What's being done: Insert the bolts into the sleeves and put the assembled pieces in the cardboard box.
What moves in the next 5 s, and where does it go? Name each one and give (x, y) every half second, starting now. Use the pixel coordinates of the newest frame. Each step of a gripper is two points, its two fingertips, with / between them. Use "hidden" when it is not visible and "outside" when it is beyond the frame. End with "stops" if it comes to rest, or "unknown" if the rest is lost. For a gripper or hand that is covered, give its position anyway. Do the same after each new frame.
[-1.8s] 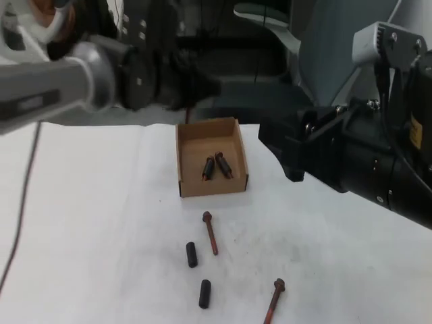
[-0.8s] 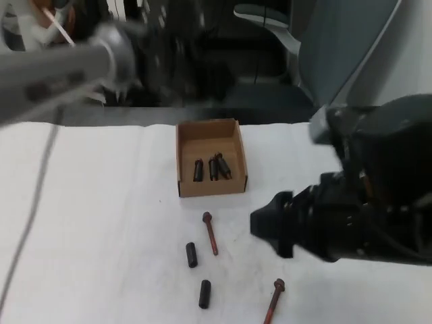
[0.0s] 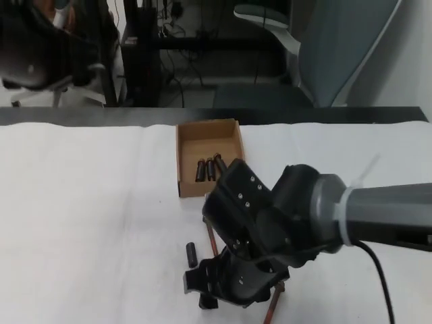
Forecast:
black sleeve: (205, 294) (203, 294) hidden hidden hidden hidden hidden hidden hidden (254, 231) (220, 254)
rusty red bolt: (211, 233) (211, 233) (211, 233) (211, 233) hidden (211, 233) (214, 212) (217, 191) (197, 158) (175, 133) (202, 168)
left gripper: (73, 64)/(97, 51) (112, 108)/(130, 95) (122, 128)/(120, 109) (132, 147)/(110, 123) (185, 242)/(211, 221) (194, 233)/(228, 229) (202, 209)/(226, 206) (210, 185)/(223, 183) (192, 146)/(202, 147) (171, 116)/(182, 121) (201, 149)/(212, 153)
right gripper: (205, 302)/(233, 292) (196, 300)/(229, 294) (213, 268)/(234, 262) (229, 236)/(239, 230) (309, 157)/(316, 143) (327, 128)/(332, 109) (317, 129)/(323, 111) (307, 131)/(313, 113) (283, 177)/(290, 159) (248, 244)/(257, 226) (214, 268)/(223, 250)

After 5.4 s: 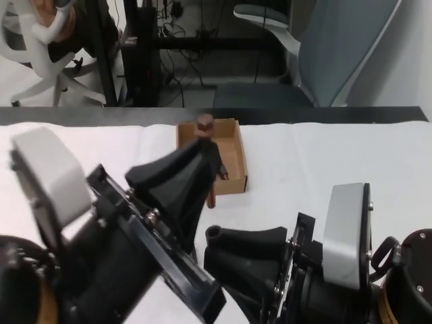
black sleeve: (213, 242) (225, 218) (230, 207) (222, 217) hidden hidden hidden hidden hidden (213, 127) (216, 168)
rusty red bolt: (208, 161) (214, 158) (218, 159) (218, 162) (219, 171) (221, 184) (221, 181) (217, 152) (214, 123) (213, 125) (214, 163)
left gripper: (205, 144)/(216, 148) (209, 141)/(222, 145) (213, 141)/(226, 146) (213, 143)/(226, 148) (214, 151)/(228, 157) (217, 164)/(230, 170) (199, 176)/(212, 183) (152, 185)/(165, 196) (105, 194)/(117, 208) (81, 210)/(92, 225) (98, 239)/(107, 251)
right gripper: (207, 255)/(216, 237) (216, 230)/(227, 213) (221, 217)/(234, 200) (213, 228)/(226, 210) (212, 229)/(225, 210) (214, 223)/(226, 205) (214, 205)/(226, 189) (212, 169)/(222, 156) (209, 133)/(218, 124) (208, 123)/(217, 113) (212, 135)/(224, 120)

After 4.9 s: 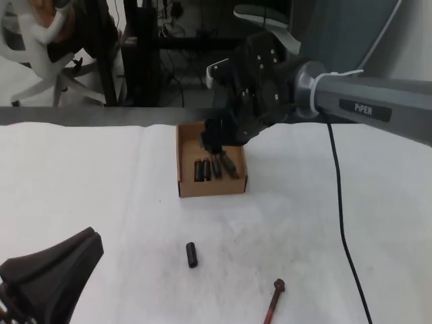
left gripper: (91, 231)/(101, 244) (126, 269)/(132, 279) (172, 261)/(193, 263) (173, 247)/(207, 244) (173, 262)/(206, 258) (180, 251)/(201, 248) (180, 233)/(191, 232) outside outside outside outside
right gripper: (207, 145)/(220, 130) (230, 97)/(238, 80) (305, 137)/(310, 113) (336, 156)/(337, 135) (328, 167)/(329, 146) (328, 192)/(329, 172) (330, 248)/(331, 230) (295, 261)/(317, 256) (261, 273)/(304, 281) (277, 283)/(319, 300) (276, 293)/(294, 297)

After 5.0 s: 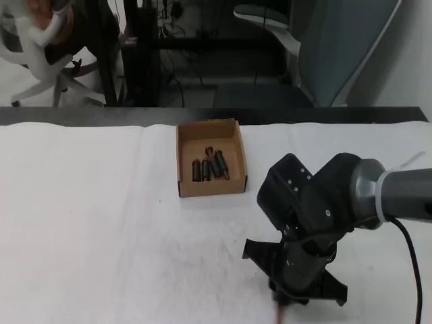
black sleeve: hidden hidden (113, 233) (162, 261) (187, 258) (183, 239) (181, 240) (181, 240) (180, 241) (177, 235) (172, 229)
rusty red bolt: (281, 304) (277, 215) (257, 167) (218, 174) (193, 177) (193, 187) (189, 189) (184, 194) (179, 198) (175, 193) (170, 193)
left gripper: outside outside (107, 236)/(123, 248) (157, 261)/(169, 274) (182, 257)/(193, 270) (178, 240)/(190, 255) (176, 239)/(189, 254) (175, 239)/(188, 253) (174, 239)/(187, 253) (171, 231)/(184, 244) (167, 225)/(180, 236)
right gripper: (276, 293)/(294, 297) (271, 206)/(284, 200) (249, 159)/(258, 148) (207, 166)/(217, 154) (182, 166)/(193, 155) (182, 176)/(194, 165) (178, 177)/(189, 166) (173, 181)/(184, 170) (168, 185)/(179, 174) (162, 180)/(174, 169) (157, 179)/(169, 167)

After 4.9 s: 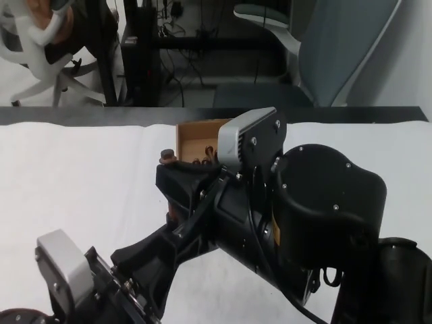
black sleeve: (173, 232) (165, 219) (170, 202) (195, 146) (184, 85) hidden hidden (204, 165) stops
rusty red bolt: (171, 190) (165, 205) (170, 204) (195, 148) (184, 87) hidden hidden (203, 167) stops
left gripper: (168, 227)/(181, 238) (162, 217)/(175, 229) (165, 202)/(178, 211) (190, 147)/(202, 152) (182, 97)/(192, 99) (195, 151)/(205, 153) (191, 159)/(214, 157) (169, 51)/(206, 45) (37, 54)/(67, 40) outside outside
right gripper: (158, 176)/(170, 164) (154, 191)/(166, 178) (152, 170)/(197, 145) (249, 23)/(304, 8) (310, 10)/(358, 3) (294, 41)/(344, 17) (285, 57)/(335, 32) (346, 73)/(398, 40) outside outside outside

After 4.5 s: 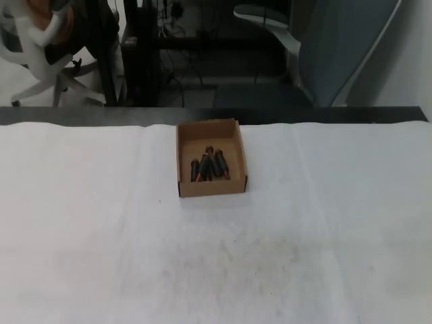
black sleeve: (204, 165) (201, 167) (199, 170) stops
bolt with black sleeve: (194, 171) (191, 172) (187, 172) stops
left gripper: outside outside outside (82, 292)/(90, 303) (83, 313)/(90, 322) stops
right gripper: outside outside outside (387, 283)/(395, 271) (391, 293)/(398, 281) stops

